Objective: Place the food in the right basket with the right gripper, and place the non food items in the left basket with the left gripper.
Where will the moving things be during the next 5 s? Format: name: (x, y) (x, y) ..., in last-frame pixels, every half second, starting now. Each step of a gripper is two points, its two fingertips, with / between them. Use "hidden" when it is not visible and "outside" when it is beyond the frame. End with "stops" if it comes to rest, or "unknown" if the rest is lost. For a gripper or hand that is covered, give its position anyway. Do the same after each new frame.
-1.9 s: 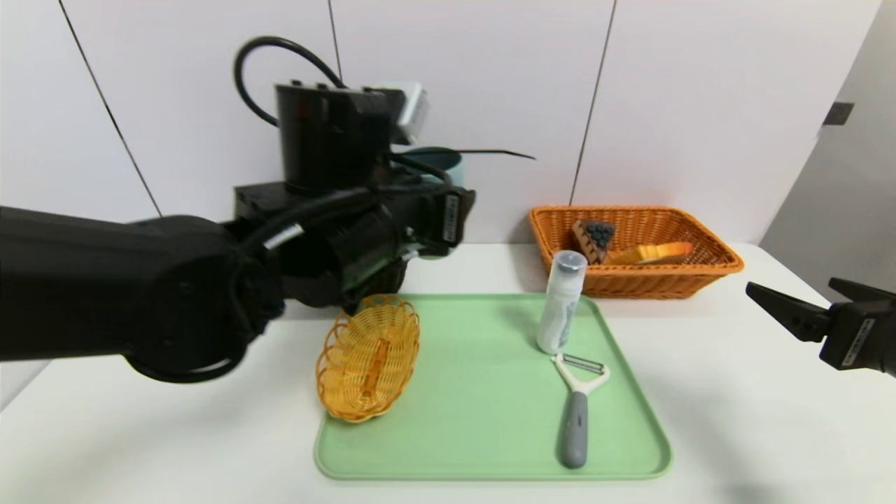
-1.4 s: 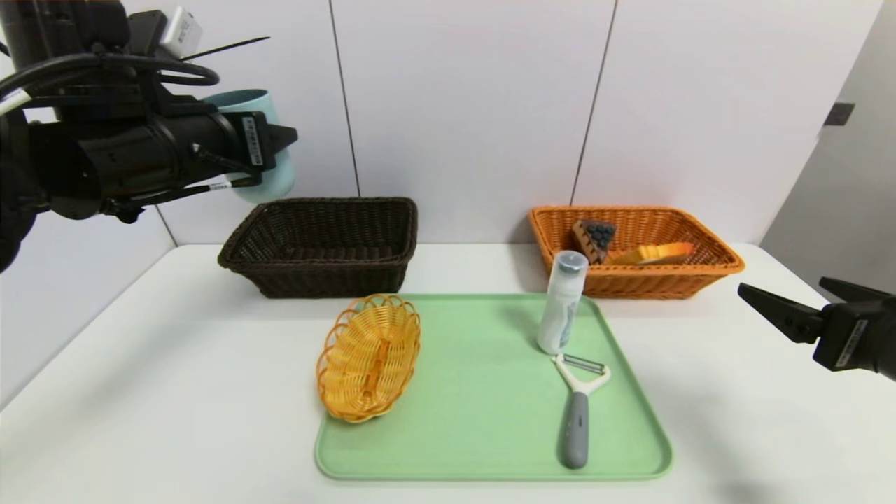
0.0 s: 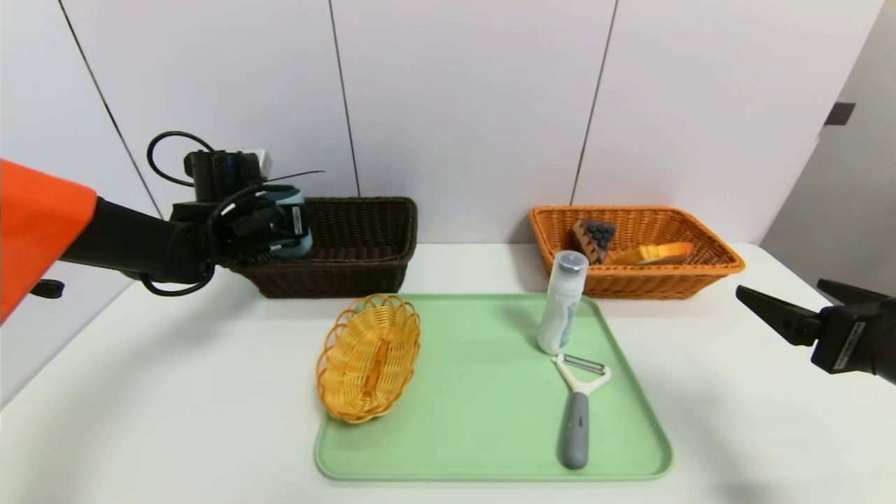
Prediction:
robot's left gripper: (275, 217)/(311, 214) (277, 222)/(313, 219) (270, 218)/(317, 215) (244, 168)/(303, 168) (235, 129)/(307, 130) (263, 140)/(340, 143) (363, 226)/(446, 246) (450, 263)/(541, 300) (500, 298)/(583, 335) (517, 310)/(592, 342) (530, 303)/(602, 330)

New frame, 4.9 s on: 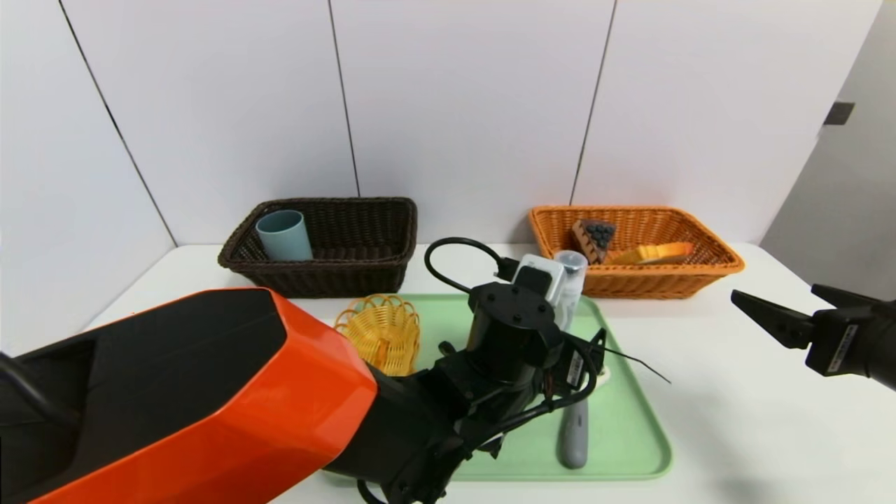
white bottle: (561, 302) (561, 302) (561, 302) (561, 302) (550, 293) (483, 241) (416, 189) (351, 144) (336, 182) (339, 208) (344, 220)
robot's left gripper: (530, 303)/(602, 331) (532, 299)/(601, 324) (530, 291)/(596, 315) (543, 293)/(582, 308) (549, 292)/(572, 300) (548, 257)/(573, 264) (479, 185)/(507, 189) (352, 150)/(375, 150) (337, 189)/(357, 188) (338, 214)/(357, 214) (344, 221)/(362, 221)

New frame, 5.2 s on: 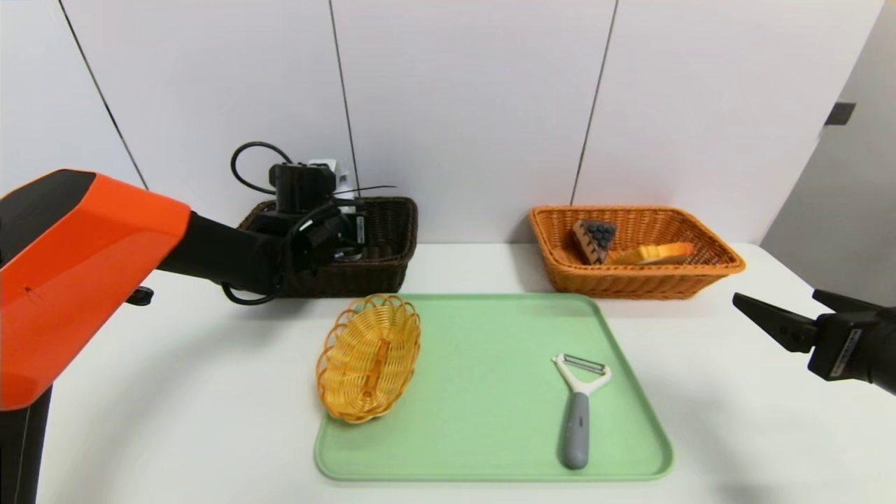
robot's left gripper: (345, 221)/(363, 220) (347, 224)/(365, 224) (338, 225)/(376, 225) (318, 184)/(371, 184) (343, 133)/(418, 138) (412, 163)/(503, 179) (467, 239)/(561, 268) (523, 307)/(618, 355) (540, 359)/(633, 418) (541, 392)/(639, 434) (528, 392)/(619, 423)
robot's right gripper: (747, 304)/(827, 301) (746, 304)/(826, 301) (746, 303)/(826, 301) (746, 302)/(826, 299) (746, 298)/(826, 296) (748, 280)/(828, 278) (751, 270)/(827, 265) (754, 287)/(831, 285) (754, 298)/(832, 296) (759, 318)/(838, 316) (760, 328)/(839, 325)

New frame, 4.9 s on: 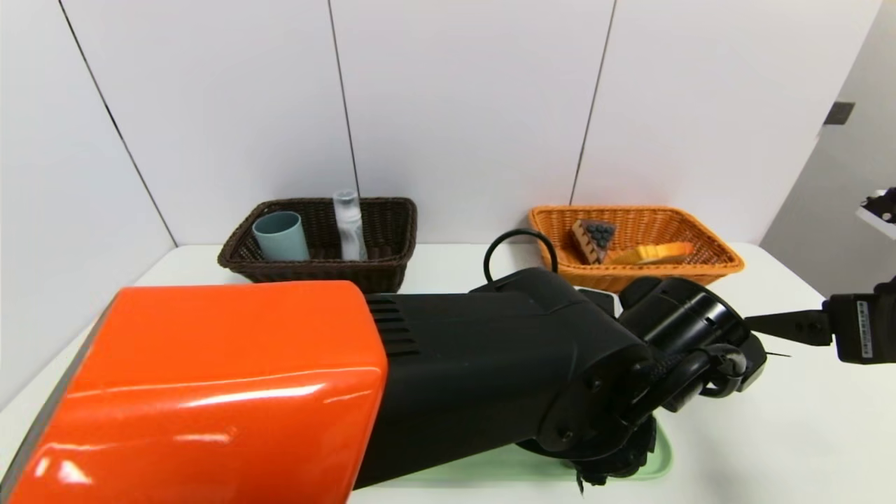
grey-handled peeler: hidden hidden hidden hidden hidden hidden hidden hidden hidden (428, 235) (337, 190)
robot's left gripper: (529, 392)/(620, 423) (533, 397)/(621, 431) (532, 402)/(618, 438) (531, 404)/(617, 440) (530, 406)/(616, 442) (531, 407)/(613, 442) (558, 419)/(584, 430) (564, 405)/(577, 410) (538, 328)/(553, 331) (417, 254)/(431, 255) (322, 202)/(334, 201)
robot's right gripper: (760, 328)/(839, 325) (762, 336)/(840, 333) (762, 337)/(841, 334) (762, 338)/(840, 334) (768, 336)/(847, 331) (772, 335)/(851, 331) (773, 336)/(852, 330) (773, 342)/(853, 336) stops

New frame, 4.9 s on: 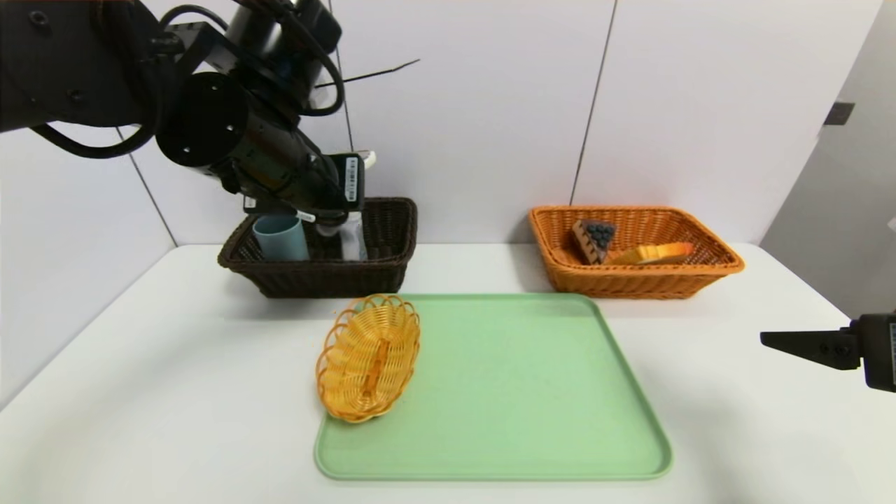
grey-handled peeler: (344, 192) (292, 175) (298, 200) (309, 221) (313, 228) (317, 234) (323, 249) (326, 258) stops
robot's left gripper: (332, 205)/(344, 205) (278, 188)/(289, 186) (293, 202)/(303, 200) (302, 224)/(311, 223) (306, 228)/(315, 226) (309, 233)/(318, 232) (303, 239)/(331, 234) (289, 224)/(338, 216) (246, 170)/(320, 161) (80, 193)/(186, 182) outside
robot's right gripper: (777, 344)/(857, 338) (777, 346)/(857, 340) (778, 345)/(858, 339) (778, 345)/(858, 339) (779, 345)/(858, 339) (781, 343)/(861, 336) (781, 344)/(861, 337) (781, 345)/(861, 338) (775, 327)/(852, 320) (777, 307)/(848, 300) (817, 370)/(886, 349)

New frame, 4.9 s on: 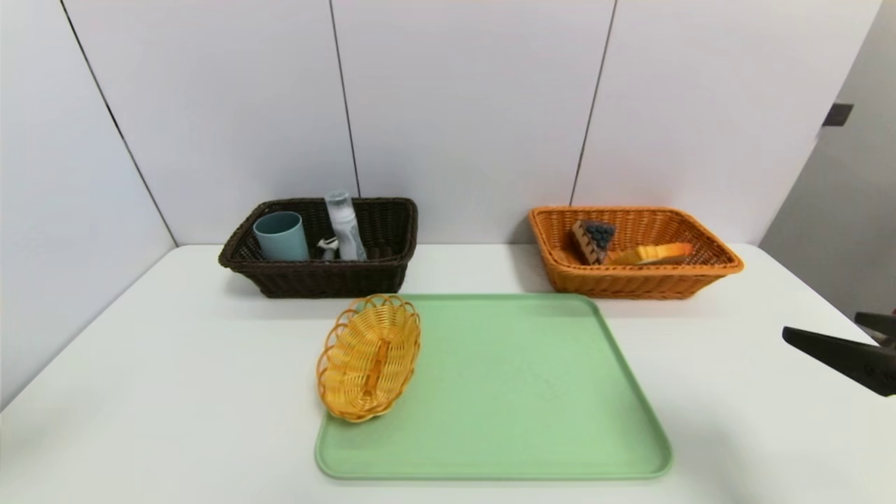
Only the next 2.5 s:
robot's right gripper: (800, 338)/(871, 323) (863, 461)/outside outside outside outside outside

